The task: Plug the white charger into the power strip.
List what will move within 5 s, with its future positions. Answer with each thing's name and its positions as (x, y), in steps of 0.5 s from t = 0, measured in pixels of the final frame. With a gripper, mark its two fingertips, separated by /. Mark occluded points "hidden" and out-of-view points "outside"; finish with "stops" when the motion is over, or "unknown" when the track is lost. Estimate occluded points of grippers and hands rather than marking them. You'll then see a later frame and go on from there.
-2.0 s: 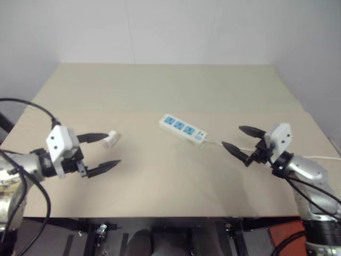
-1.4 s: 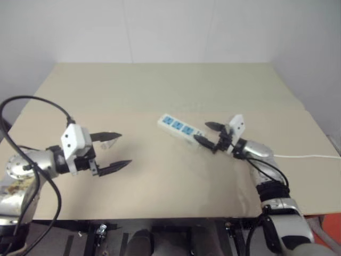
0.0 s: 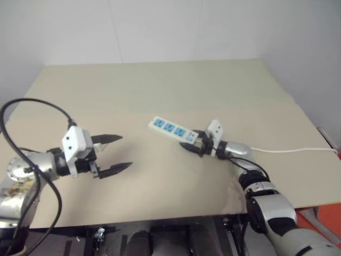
white power strip with blue sockets: (173, 131) (166, 149) (159, 168) stops
white charger: (100, 142) (100, 142) (100, 142) (99, 142) (99, 142) (99, 142) (99, 142) (100, 142) (128, 123) (161, 101) (171, 138)
left gripper: (123, 138)/(133, 163) (114, 125)/(126, 147) (102, 109)/(117, 127) (96, 118)/(113, 129) (95, 131)/(113, 139) (93, 135)/(112, 142) (93, 139)/(112, 146) (97, 139)/(110, 144) (128, 117)/(137, 122) (164, 90)/(170, 95) (178, 130)/(180, 139)
right gripper: (189, 131)/(179, 143) (183, 144)/(177, 161) (177, 158)/(174, 179) (175, 161)/(172, 182) stops

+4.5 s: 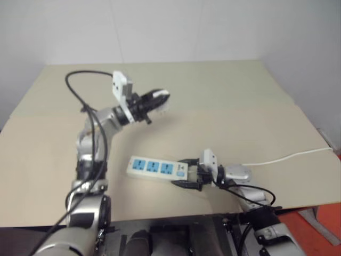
white power strip with blue sockets: (157, 169) (157, 168) (156, 171) (155, 175) stops
white charger: (161, 101) (171, 138) (168, 150) (164, 148) (163, 149) (161, 154) (161, 159) (161, 164) (163, 169) stops
left gripper: (164, 90)/(170, 95) (178, 130)/(180, 139) (177, 143)/(176, 154) (173, 141)/(172, 152) (172, 142)/(171, 153) (170, 147)/(169, 157) (169, 153)/(169, 162) (169, 158)/(169, 167) (170, 163)/(170, 172) stops
right gripper: (176, 161)/(170, 182) (176, 161)/(170, 180) (175, 162)/(170, 182) (172, 164)/(169, 186) stops

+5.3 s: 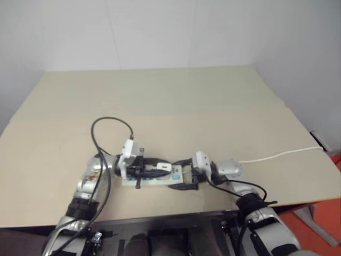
white power strip with blue sockets: (152, 175) (152, 176) (149, 179) (147, 180) (145, 181) (145, 181) (146, 180) (147, 179) (150, 177) (155, 174) (158, 172)
white charger: (164, 170) (164, 172) (157, 174) (154, 176) (152, 178) (152, 178) (154, 178) (155, 177) (159, 175) (164, 172) (168, 169)
left gripper: (172, 164)/(171, 173) (172, 167)/(172, 175) (165, 169)/(164, 178) (161, 171)/(161, 180) (159, 172)/(159, 182) (157, 173)/(156, 185) (153, 175)/(152, 189) (148, 176)/(147, 194) (143, 170)/(142, 194) (135, 161)/(135, 184) (125, 154)/(126, 177)
right gripper: (171, 164)/(168, 186) (171, 165)/(168, 187) (166, 166)/(164, 188) (164, 167)/(163, 189) (162, 169)/(161, 191) (162, 169)/(161, 191) (163, 169)/(162, 191) (164, 169)/(162, 190) (173, 165)/(170, 187) (185, 161)/(181, 183) (198, 157)/(195, 179)

